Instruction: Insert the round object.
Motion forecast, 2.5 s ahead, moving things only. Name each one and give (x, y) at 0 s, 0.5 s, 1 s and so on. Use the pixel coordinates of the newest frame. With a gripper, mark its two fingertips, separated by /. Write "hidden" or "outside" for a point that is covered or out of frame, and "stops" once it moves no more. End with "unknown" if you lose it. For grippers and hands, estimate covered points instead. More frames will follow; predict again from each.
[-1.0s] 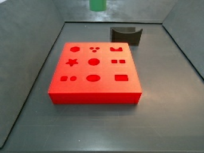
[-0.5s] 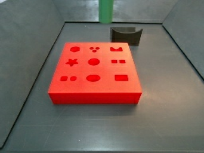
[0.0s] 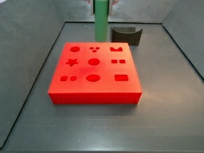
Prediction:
green cylinder: (101, 19) (97, 32) (92, 44) (92, 51) (92, 56) (92, 60)
robot gripper: (93, 14)/(109, 15) (89, 27)/(104, 28) (85, 40)/(99, 41) (84, 47)/(98, 49) (85, 54)/(98, 55) (85, 57)/(98, 58)

